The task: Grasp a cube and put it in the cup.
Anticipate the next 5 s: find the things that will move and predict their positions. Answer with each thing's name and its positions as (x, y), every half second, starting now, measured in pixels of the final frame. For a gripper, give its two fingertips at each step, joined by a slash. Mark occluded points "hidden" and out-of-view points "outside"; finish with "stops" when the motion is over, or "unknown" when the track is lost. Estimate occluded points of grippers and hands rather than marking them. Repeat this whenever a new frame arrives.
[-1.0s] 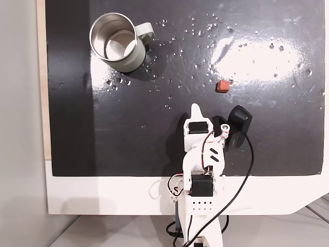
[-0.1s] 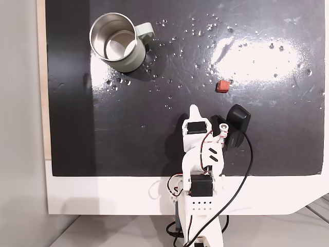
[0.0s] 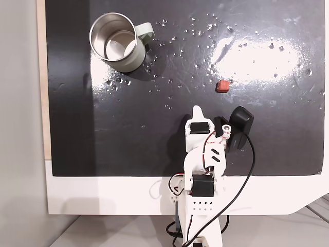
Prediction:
gripper: (199, 107)/(199, 107) (207, 105)/(207, 105) (221, 86)/(221, 86) (224, 77)/(224, 77) (222, 86)/(222, 86) (223, 87)/(225, 80) (222, 91)/(229, 72) (219, 94)/(225, 77) (223, 98)/(229, 81) stops

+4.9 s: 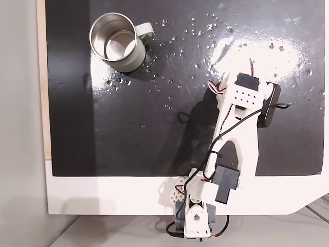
gripper: (222, 99)/(227, 83) (223, 95)/(226, 85) (223, 96)/(226, 88) (221, 88)/(224, 79) (219, 83)/(222, 73) (202, 69)/(205, 58) (162, 55)/(162, 44) (135, 46)/(133, 35) (111, 45)/(107, 35) (106, 49)/(102, 39) (116, 44)/(108, 18)

